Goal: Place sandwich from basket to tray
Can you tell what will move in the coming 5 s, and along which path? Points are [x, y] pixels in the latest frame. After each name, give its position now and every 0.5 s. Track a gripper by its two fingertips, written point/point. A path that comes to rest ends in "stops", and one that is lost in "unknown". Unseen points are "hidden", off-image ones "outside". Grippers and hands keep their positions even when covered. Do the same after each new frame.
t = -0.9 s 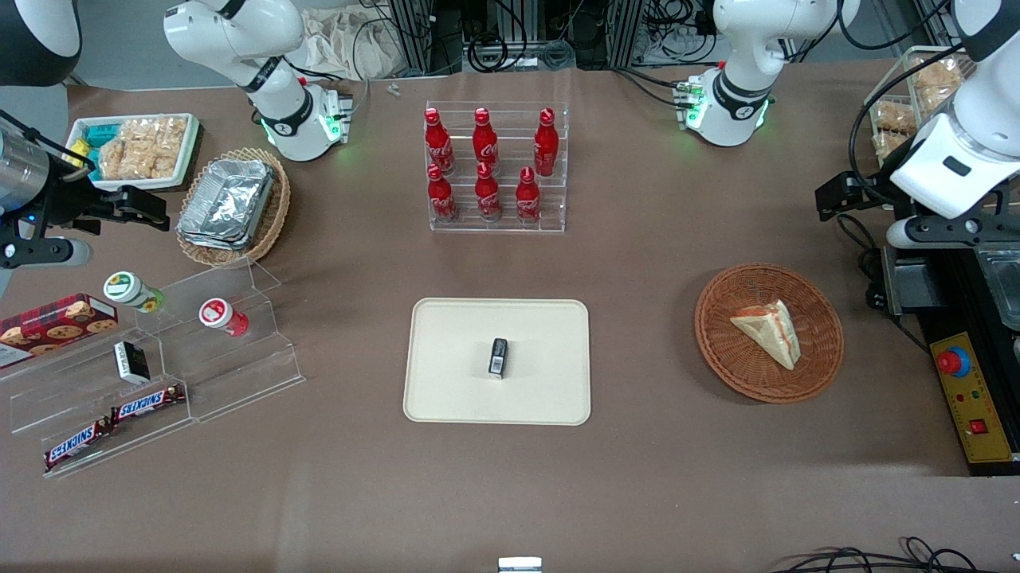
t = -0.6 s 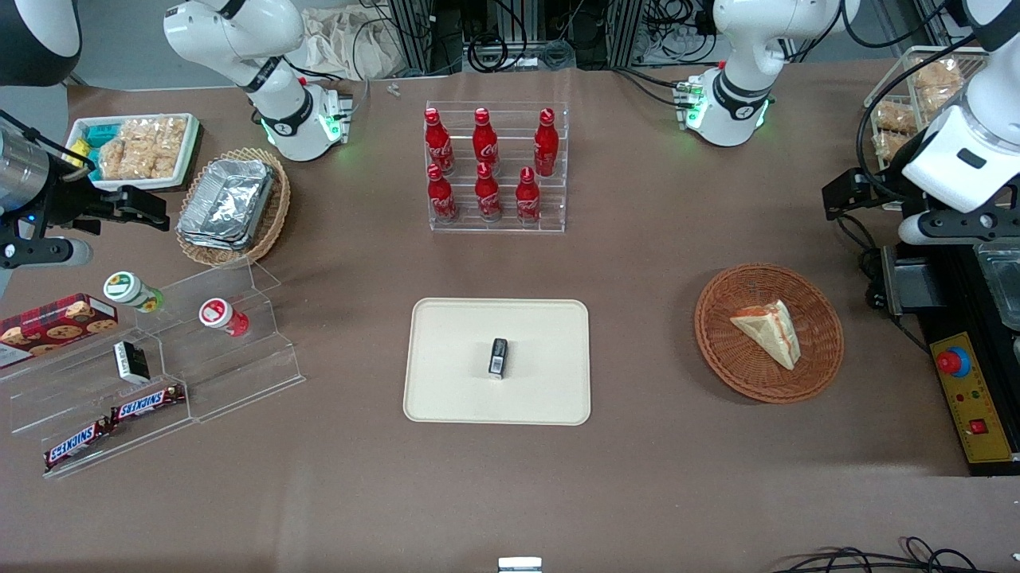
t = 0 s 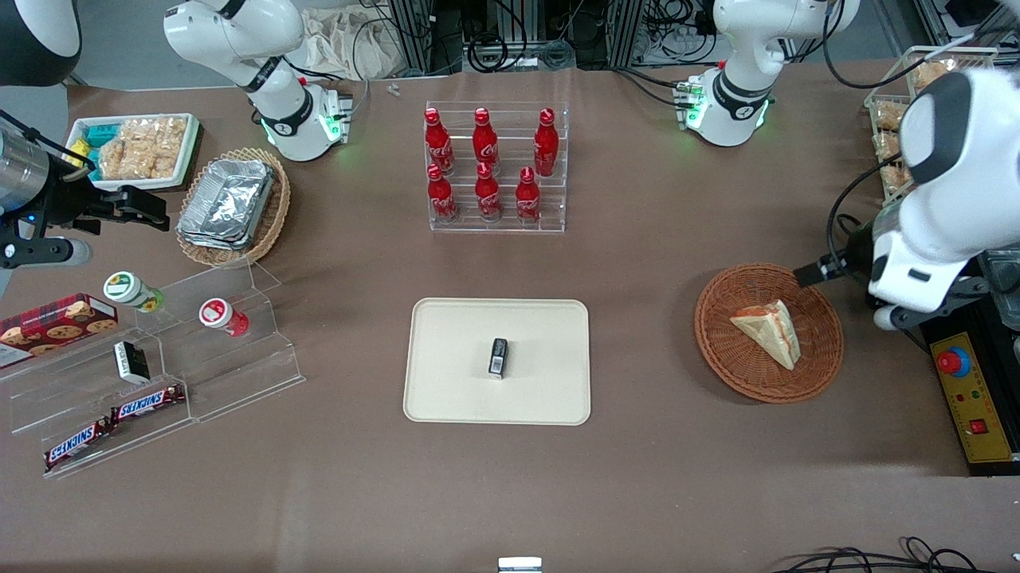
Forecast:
triangular sandwich: [771, 331] [771, 331] [771, 331] [772, 331] [740, 320] [664, 337] [587, 354] [560, 361] stops
gripper: [805, 284]/[856, 262] [767, 326]/[800, 297] [752, 339]/[781, 312] [774, 334]/[785, 323] [725, 308]/[734, 304] [603, 303]/[613, 301] [563, 344]/[573, 344] [548, 351]/[574, 351] [586, 335]/[635, 327] [707, 285]/[763, 280] [802, 230]/[864, 223]

